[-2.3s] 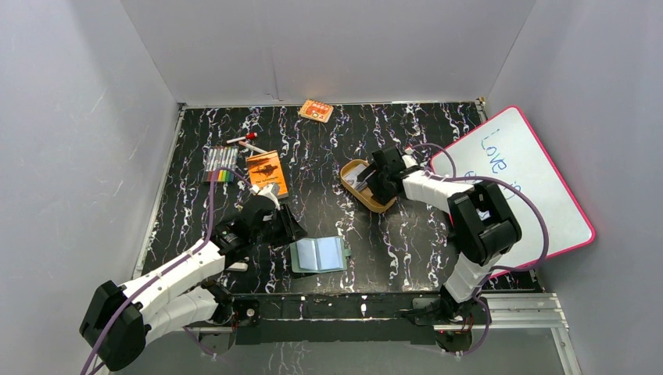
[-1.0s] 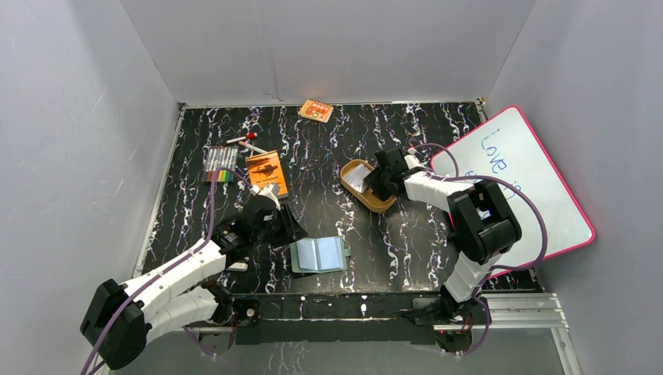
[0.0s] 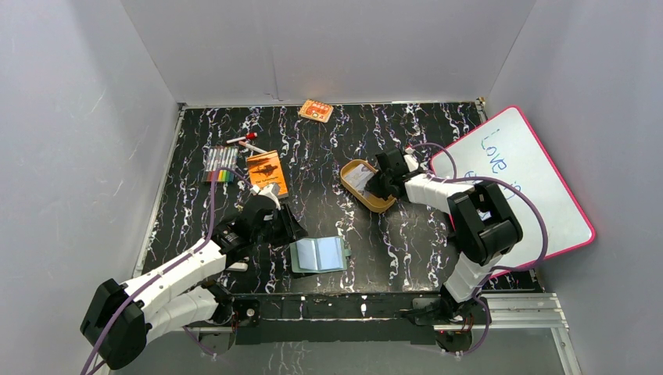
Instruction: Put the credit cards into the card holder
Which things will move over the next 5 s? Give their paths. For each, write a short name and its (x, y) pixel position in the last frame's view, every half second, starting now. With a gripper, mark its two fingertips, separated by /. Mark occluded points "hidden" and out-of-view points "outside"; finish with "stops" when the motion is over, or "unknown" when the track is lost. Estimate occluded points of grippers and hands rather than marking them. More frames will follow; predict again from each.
robot's right gripper: (368, 187)/(368, 188) (364, 177)/(373, 186) (360, 174)/(373, 185) (367, 182)/(381, 194) (359, 167)/(373, 178) (359, 176)/(372, 187) (363, 178)/(377, 189) (359, 167)/(371, 179) (360, 173)/(371, 183) (364, 177)/(371, 183) (367, 181)/(372, 185)

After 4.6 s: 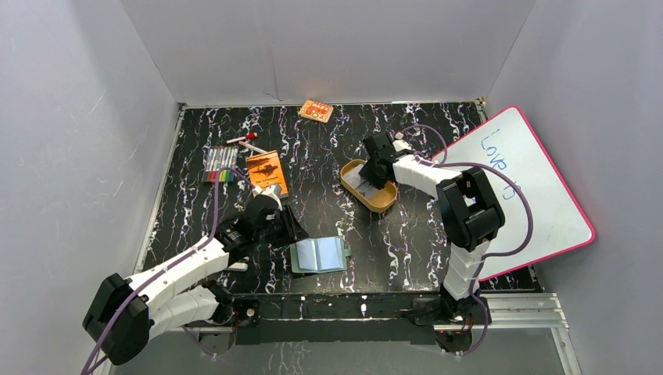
robot's right gripper: (364, 177)/(371, 183) (368, 181)/(372, 185) (368, 184)/(374, 189) (364, 179)/(376, 189) (361, 168)/(373, 179) (361, 174)/(370, 180) (357, 175)/(364, 176) (349, 179)/(362, 183) (349, 178)/(356, 182) (354, 180)/(356, 182) (359, 182)/(359, 183)

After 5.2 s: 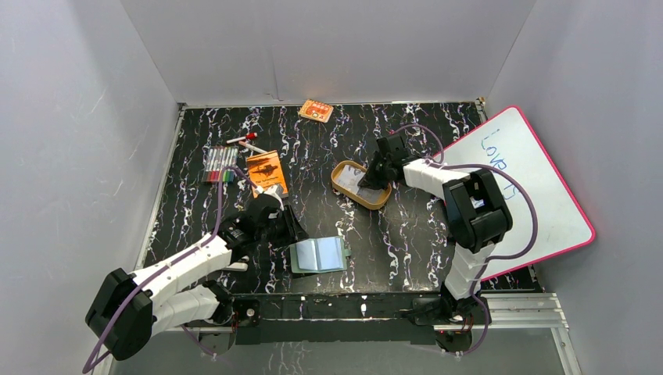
silver VIP credit card: (353, 178) (353, 178) (353, 177) (356, 176) (355, 171) (353, 166) (348, 176) (344, 178) (342, 178) stops
robot's left gripper: (301, 238)/(308, 236) (302, 236)/(309, 233) (302, 235)/(309, 233) (301, 234)/(308, 232) (293, 225)/(301, 223) (286, 195)/(307, 191) (324, 179)/(338, 184) (326, 178)/(327, 177) (336, 184)/(336, 184) stops
robot's right gripper: (361, 184)/(361, 184) (361, 182)/(361, 182) (357, 179)/(357, 179) (360, 176)/(360, 176) (362, 172)/(362, 172) (361, 167)/(361, 167) (357, 178)/(357, 178) (354, 179)/(354, 179) stops

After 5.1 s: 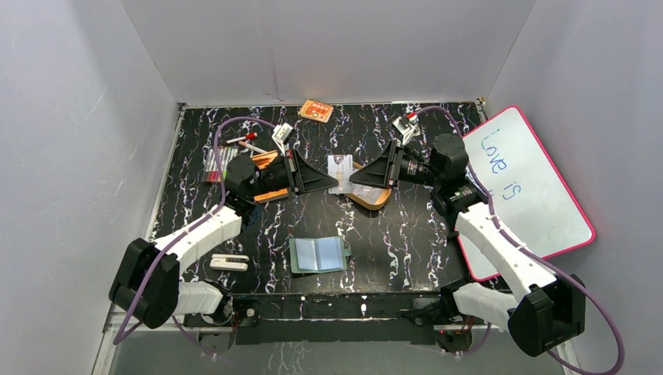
silver VIP credit card: (340, 174) (339, 175) (346, 198) (327, 243) (326, 247) (325, 251) (324, 253) (322, 253) stops
robot's left gripper: (338, 181)/(338, 181) (337, 182)/(337, 182) (303, 205)/(316, 206) (303, 248)/(311, 246) (294, 259)/(296, 258) stops
robot's right gripper: (350, 177)/(351, 178) (343, 180)/(343, 180) (348, 203)/(348, 203) (330, 247)/(330, 247) (322, 254)/(322, 254) (324, 255)/(324, 255) (322, 256)/(322, 256) stops

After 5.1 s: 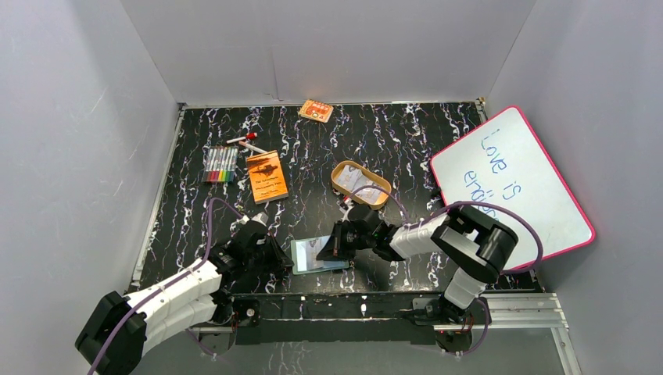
robot's left gripper: (291, 263)/(293, 262) (291, 263)/(293, 262) (292, 262)/(293, 262) (293, 261)/(295, 261) (293, 261)/(294, 260) (294, 260)/(295, 259) (295, 259)/(296, 258) (296, 257)/(297, 257) (296, 257)/(297, 256) (293, 243)/(295, 242) (293, 236)/(299, 234)
robot's right gripper: (317, 257)/(317, 257) (314, 256)/(320, 258) (309, 254)/(317, 255) (308, 255)/(317, 255) (318, 248)/(331, 246) (317, 243)/(329, 240) (317, 244)/(330, 241) (311, 244)/(322, 241) (309, 248)/(320, 245) (330, 227)/(342, 225) (347, 243)/(356, 242)

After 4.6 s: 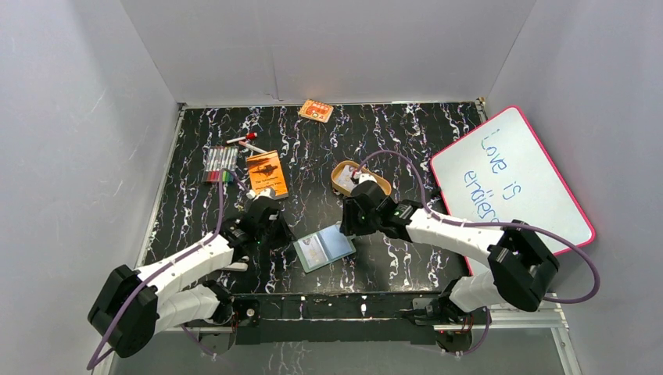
robot's left gripper: (294, 239)/(296, 238) (294, 237)/(300, 235) (295, 240)/(301, 237) (284, 234)/(299, 230) stops
robot's right gripper: (340, 230)/(351, 229) (349, 245)/(355, 244) (340, 256)/(346, 256) (361, 188)/(376, 194) (356, 182)/(369, 189) (353, 176)/(363, 184) (352, 177)/(358, 181) (355, 179)/(358, 180) (356, 181)/(359, 184) stops

